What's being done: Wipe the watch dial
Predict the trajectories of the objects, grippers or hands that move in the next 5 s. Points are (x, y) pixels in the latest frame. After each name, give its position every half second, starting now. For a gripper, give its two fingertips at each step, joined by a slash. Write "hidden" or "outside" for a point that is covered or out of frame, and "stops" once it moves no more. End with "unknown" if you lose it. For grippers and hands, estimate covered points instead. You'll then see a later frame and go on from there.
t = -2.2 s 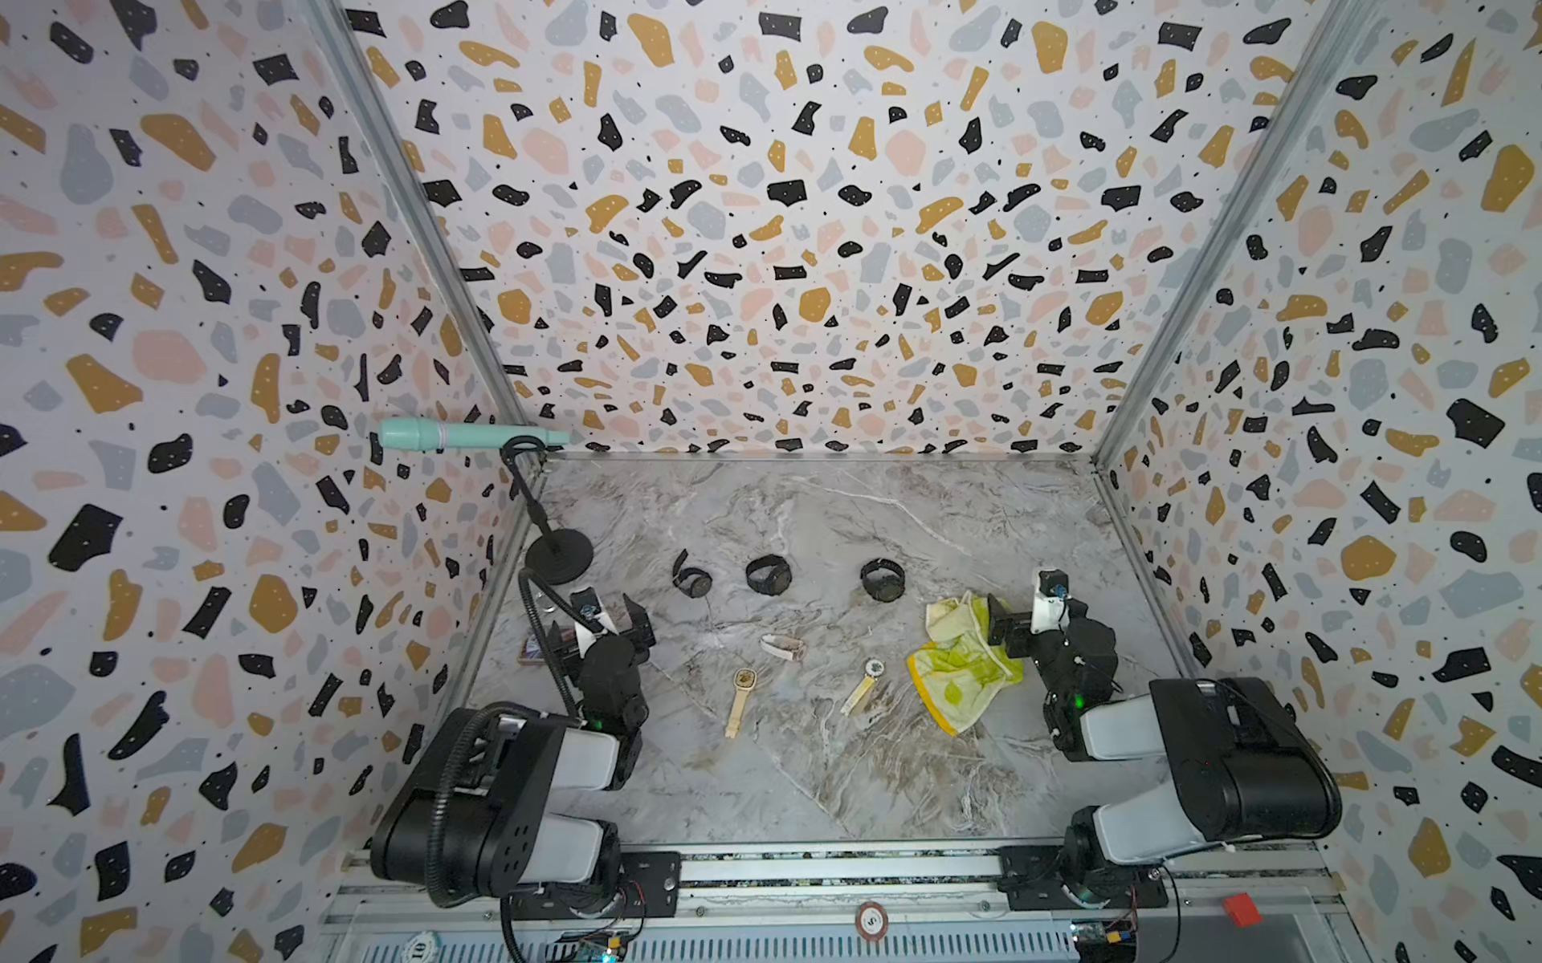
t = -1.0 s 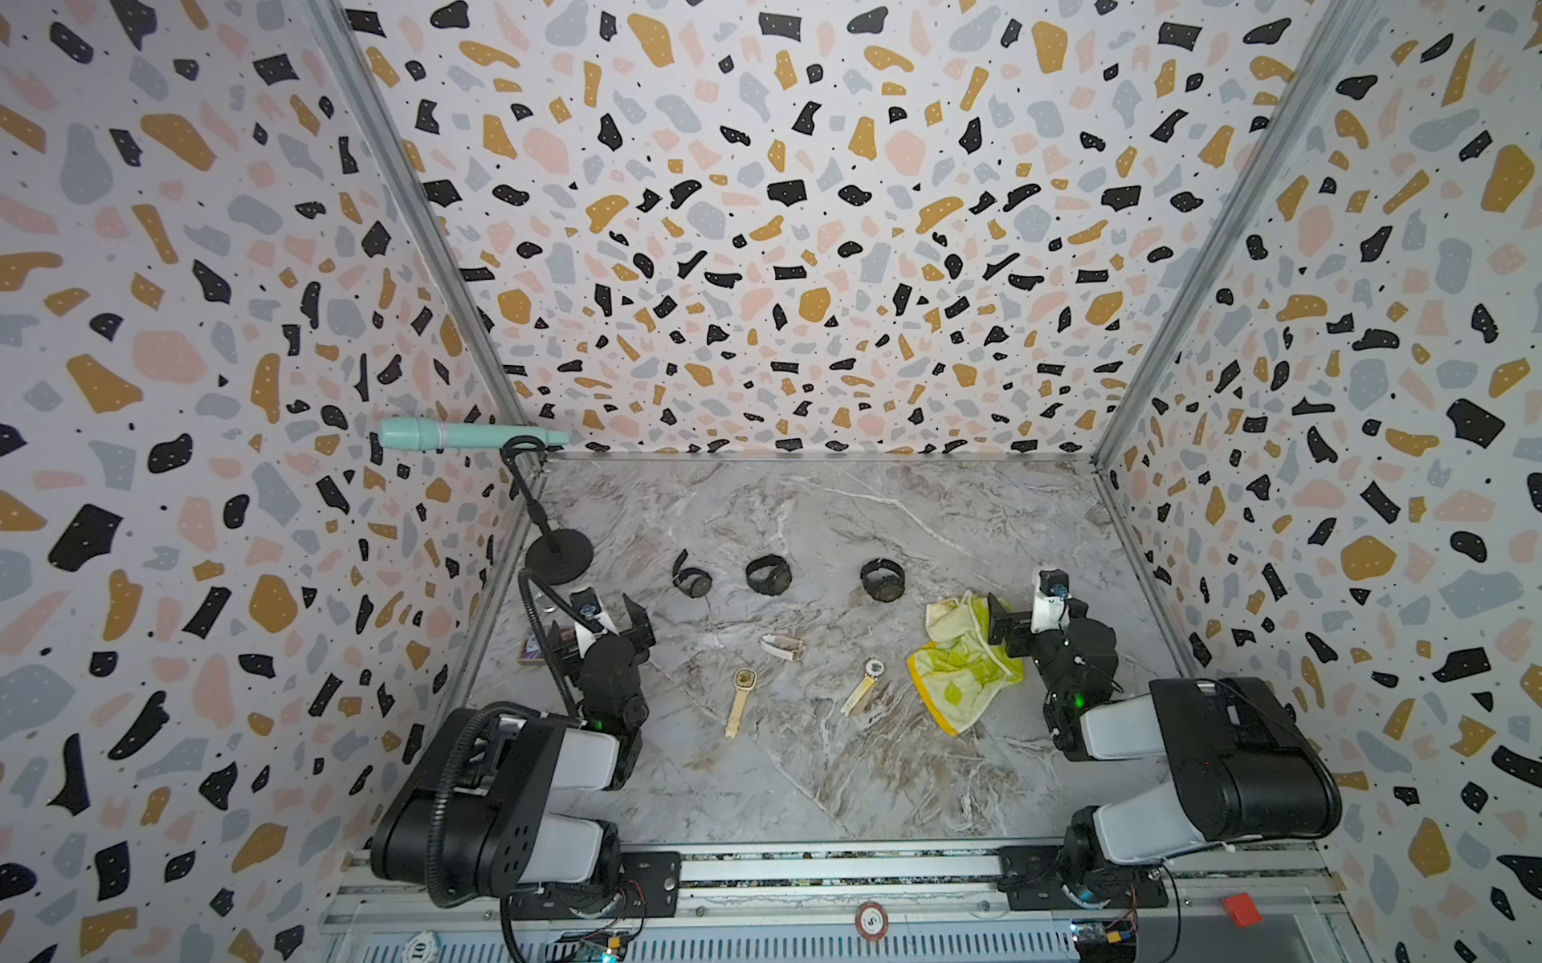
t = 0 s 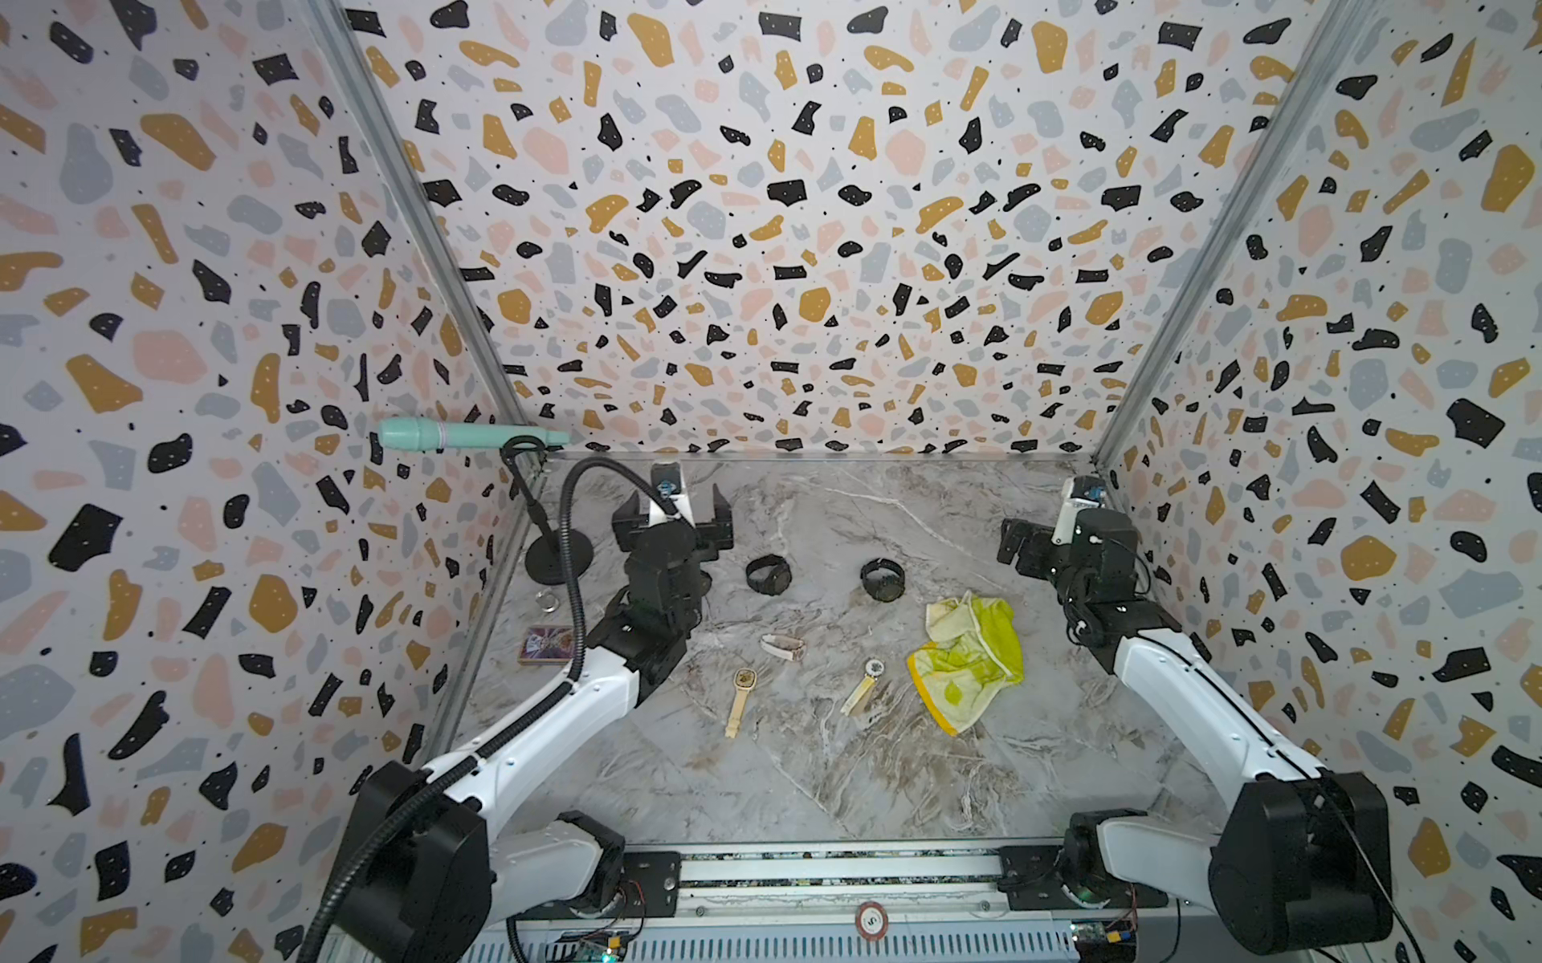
black wristwatch: (882, 580) (882, 580) (882, 580) (882, 580) (879, 580) (870, 580) (859, 582) (850, 585) (844, 590) (849, 600) (860, 601)
left gripper: (634, 496)/(716, 486) (853, 494)/(894, 508) (884, 536)/(917, 548) (916, 578)/(940, 587) (893, 587)/(917, 595) (865, 587)/(890, 593) stops
right gripper: (1005, 522)/(1067, 520) (995, 556)/(1046, 556) (1002, 568)/(1034, 579) (1010, 580)/(1022, 602) (1010, 584)/(1022, 605) (1012, 587)/(1022, 609) (1012, 591)/(1022, 613) (1012, 595)/(1022, 617) (1016, 602)/(1024, 625) stops

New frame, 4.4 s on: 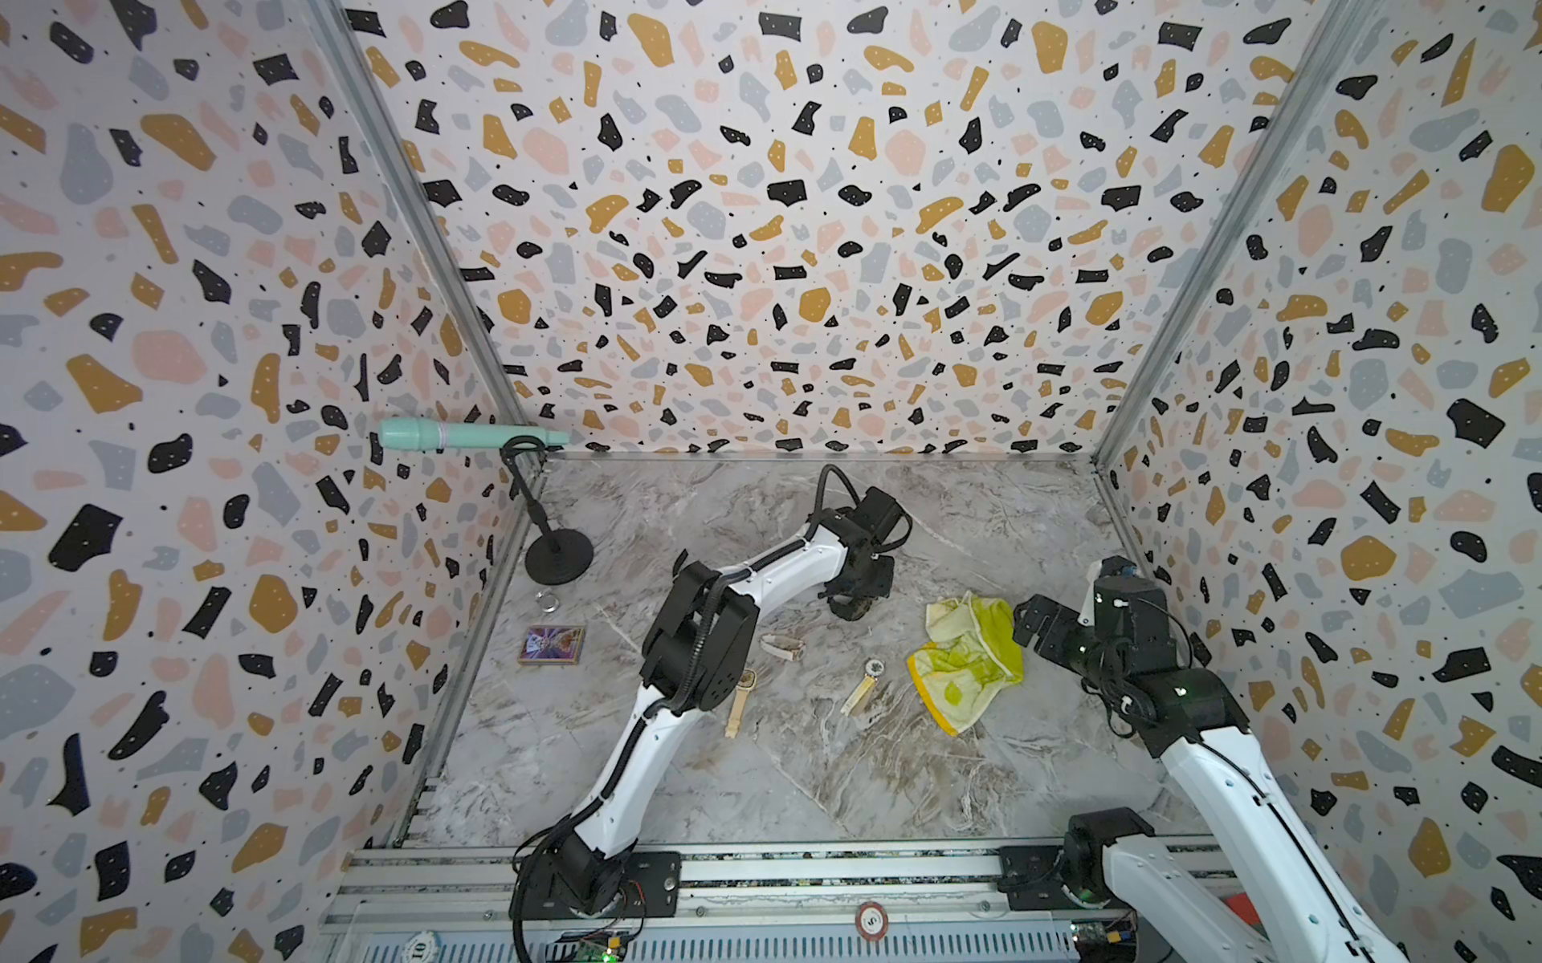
left gripper: (848, 597)/(884, 597) (854, 589)/(886, 591) (859, 581)/(889, 586) (858, 590)/(883, 594) (854, 595)/(883, 598) (860, 598)/(888, 603) (858, 610)/(885, 621) (847, 614)/(878, 630) (835, 612)/(864, 621) stops

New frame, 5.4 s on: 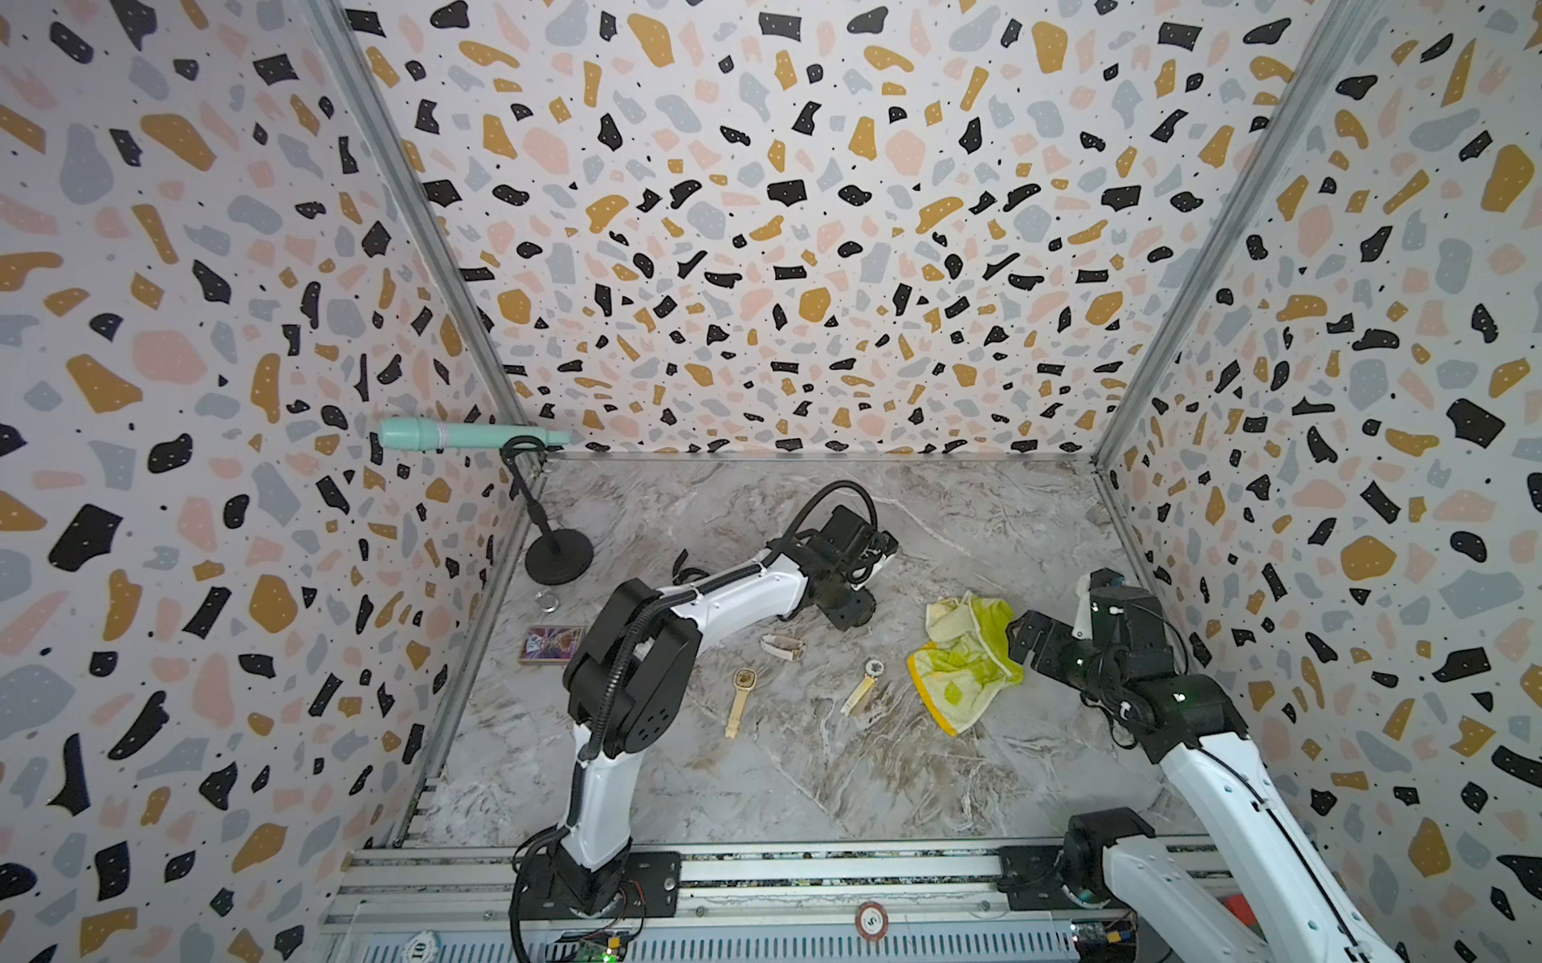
black wristwatch: (851, 607) (851, 607) hidden hidden hidden hidden (866, 572) (850, 569) (847, 572) (845, 576) (859, 568)
yellow-green cloth: (964, 660) (964, 660) (964, 660) (964, 660) (964, 660) (964, 660) (963, 660) (961, 658) (960, 639) (959, 620) (956, 606)
left gripper: (838, 621)/(870, 612) (838, 628)/(867, 616) (838, 631)/(867, 619) (838, 634)/(867, 622) (838, 636)/(867, 624) (842, 629)/(869, 617) (856, 592)/(875, 581) (847, 581)/(864, 576) (844, 584)/(861, 580) (840, 588)/(857, 583) (854, 580)/(871, 575)
right gripper: (1010, 621)/(1017, 645) (1010, 621)/(1017, 645) (1012, 619)/(1019, 643) (1014, 617)/(1021, 641) (1014, 616)/(1022, 640) (1011, 617)/(1019, 641) (986, 625)/(992, 651) (931, 645)/(933, 666) (935, 621)/(938, 639) (939, 597)/(942, 611) (934, 572)/(937, 584)

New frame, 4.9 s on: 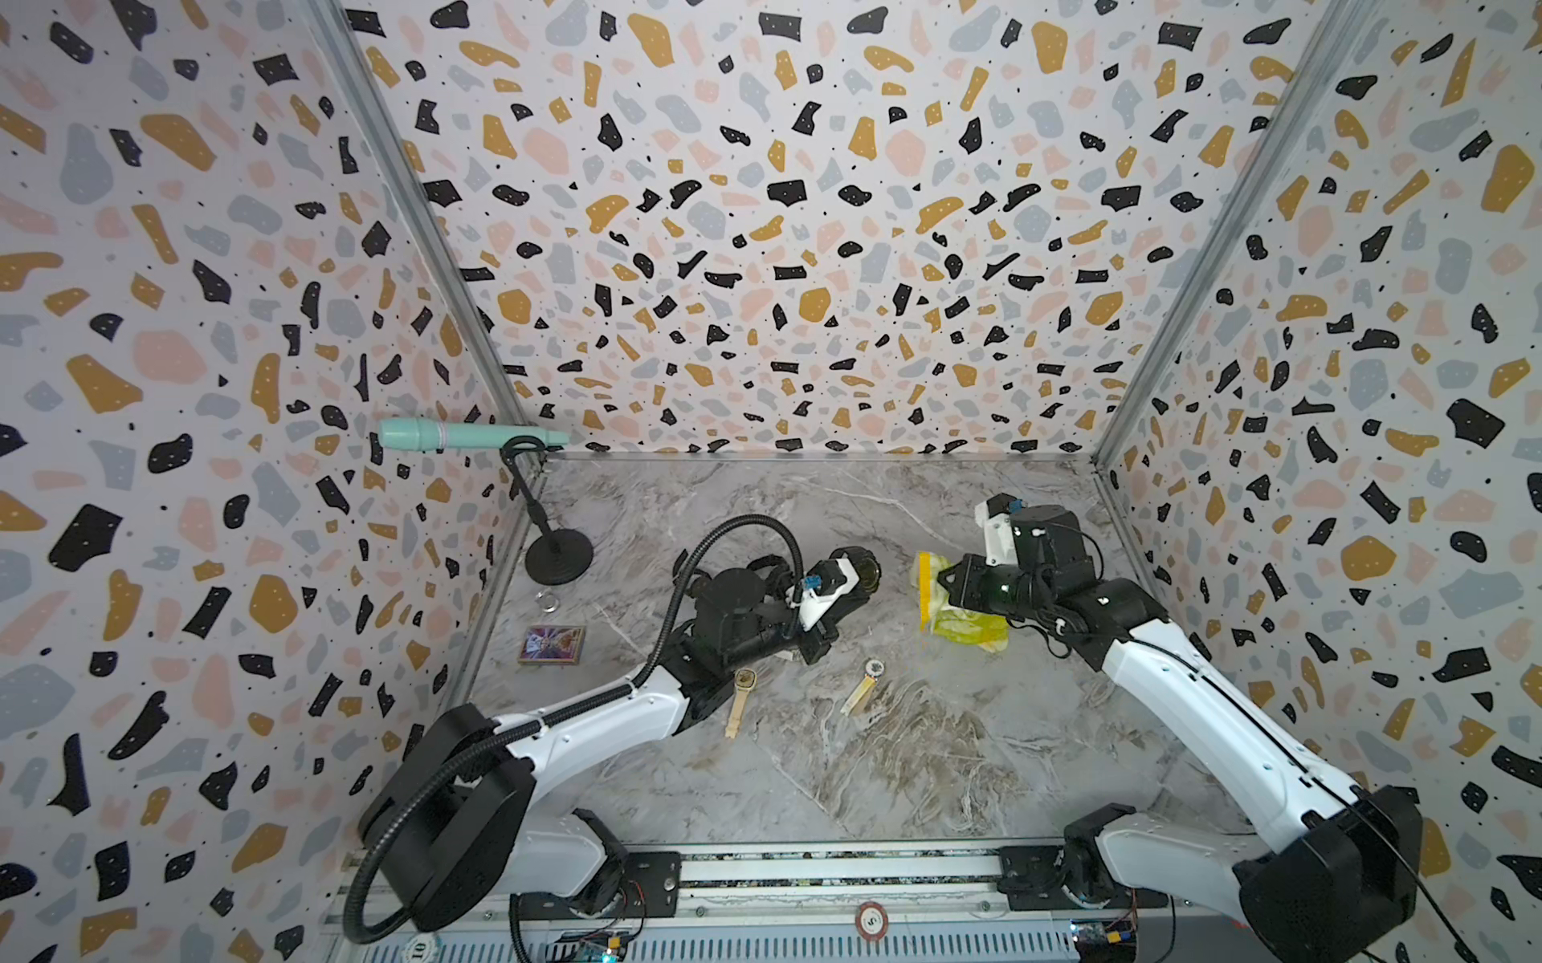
black wristwatch: (855, 571) (874, 557) (882, 552) (874, 551) (891, 551) (894, 549) (875, 551) (887, 543) (886, 535) (870, 534) (899, 522)
yellow-green cloth: (957, 607) (953, 601) (947, 595) (941, 597) (940, 599) (949, 595) (937, 595) (937, 615) (939, 603) (925, 599) (937, 609)
left gripper: (851, 583)/(867, 578) (870, 567)/(886, 564) (879, 561)/(896, 559) (873, 561)/(890, 559) (887, 561)/(903, 559) (889, 559)/(906, 556) (872, 561)/(889, 559) (883, 554)/(899, 552) (884, 547)/(901, 545) (870, 547)/(887, 544) (894, 534)/(911, 532)
right gripper: (935, 575)/(937, 587) (933, 558)/(937, 568) (919, 547)/(924, 557) (898, 550)/(903, 560) (928, 537)/(932, 547) (925, 534)/(930, 544) (894, 544)/(899, 554) (921, 561)/(926, 571) (917, 547)/(921, 556) (896, 534)/(901, 544) (952, 542)/(957, 551)

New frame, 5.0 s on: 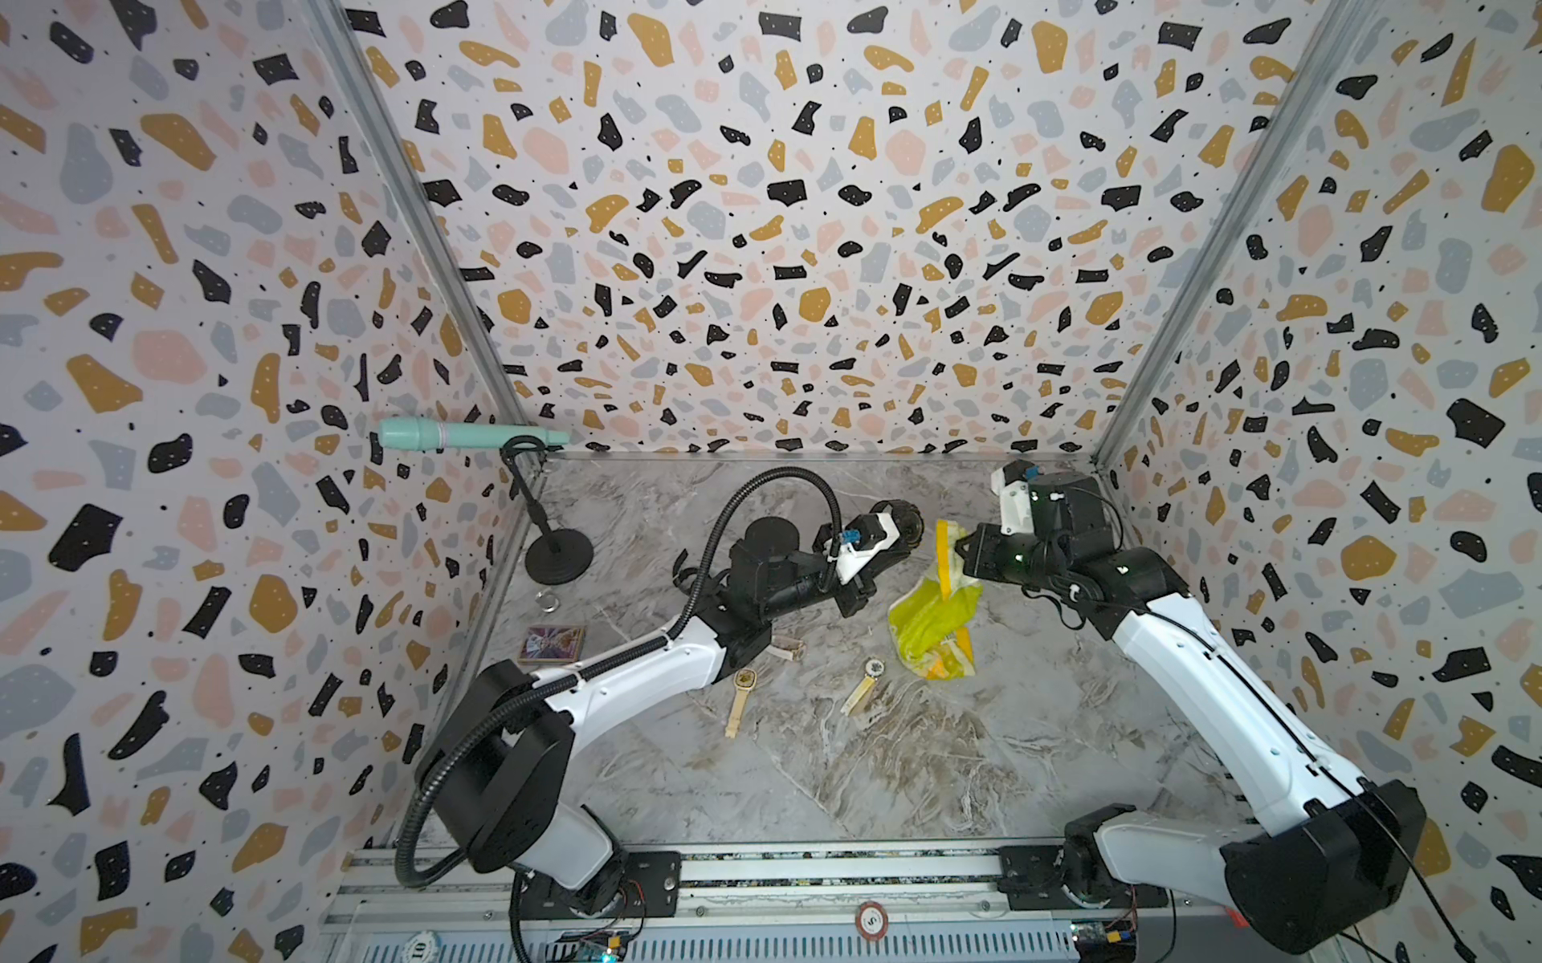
right gripper: (952, 542)/(957, 551) (944, 532)/(949, 542) (917, 534)/(922, 543) (938, 527)/(942, 536) (937, 525)/(941, 535) (926, 532)/(931, 542) (978, 526)/(982, 536) (970, 523)/(975, 533) (948, 522)/(953, 531) (927, 519)/(932, 528) (911, 513)/(916, 522)

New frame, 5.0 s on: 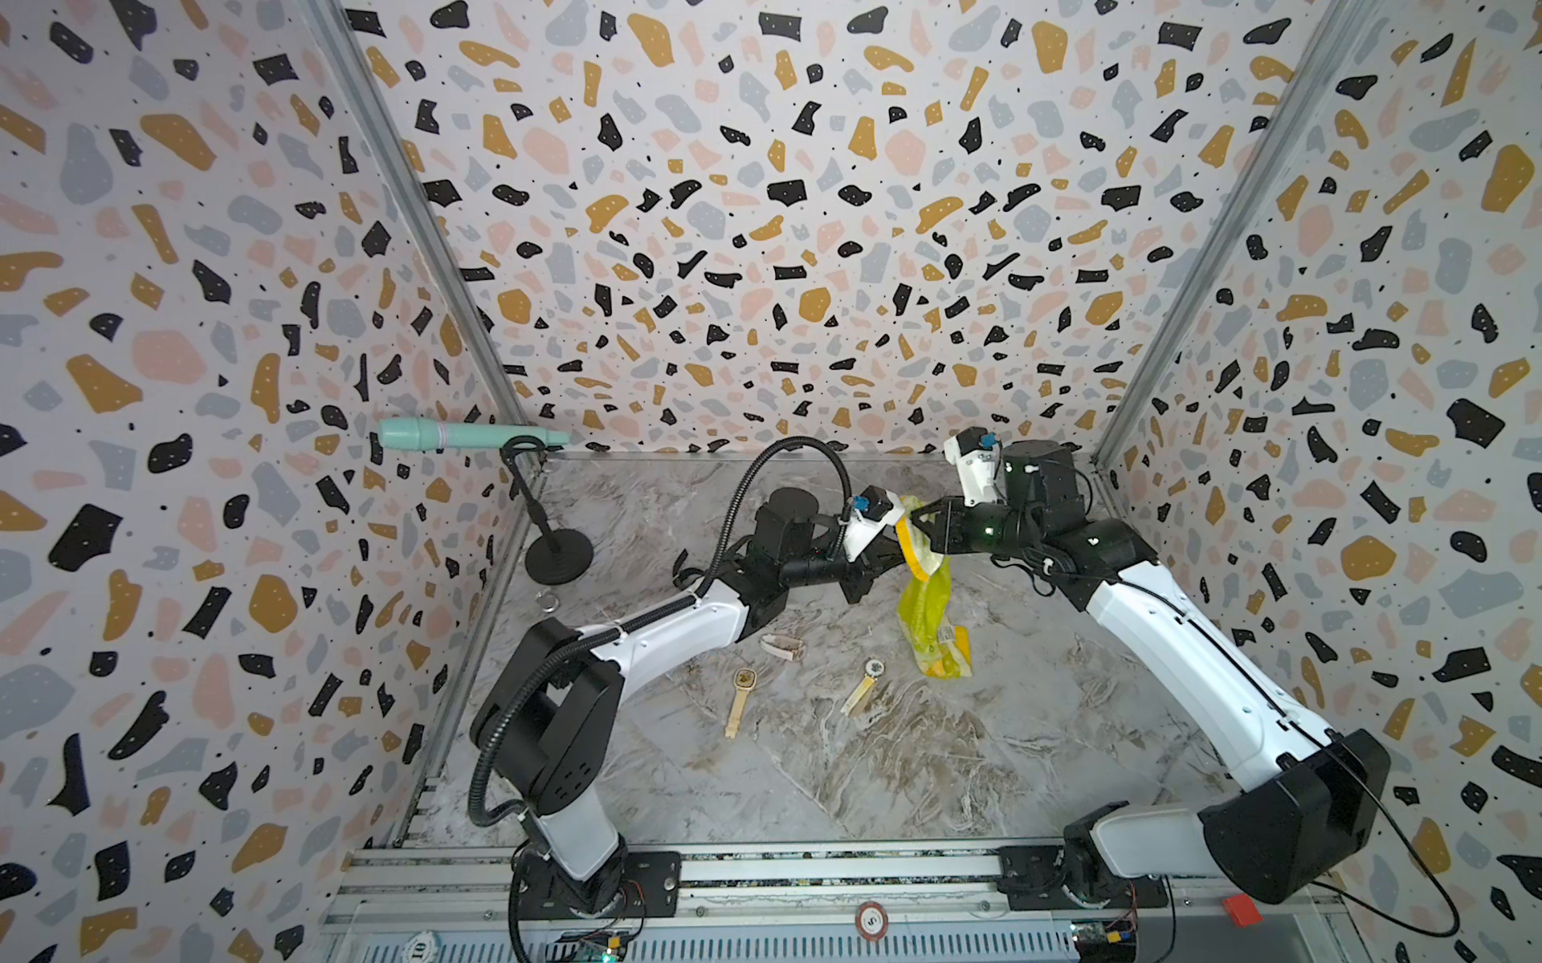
black wristwatch: (887, 522) (900, 531) (915, 517) (909, 516) (892, 530) (876, 543) (861, 556) stops
yellow-green cloth: (928, 592) (926, 603) (950, 608) (978, 603) (986, 599) (987, 599) (988, 599) (988, 598) (986, 597) stops
left gripper: (887, 532)/(903, 537) (897, 537)/(914, 542) (907, 523)/(924, 530) (902, 521)/(917, 527) (887, 536)/(902, 541) (872, 551)/(889, 555) (856, 565)/(875, 570) (850, 524)/(868, 525) (841, 481)/(861, 479) (823, 456)/(851, 455) (806, 431)/(840, 431)
right gripper: (911, 513)/(916, 522) (931, 528)/(936, 538) (982, 543)/(986, 553) (1021, 539)/(1026, 548) (1030, 533)/(1035, 542) (1032, 533)/(1036, 543) (1033, 534)/(1038, 544) (1032, 532)/(1037, 541) (1029, 529)/(1033, 538) (1022, 526)/(1027, 535) (1016, 523)/(1020, 533)

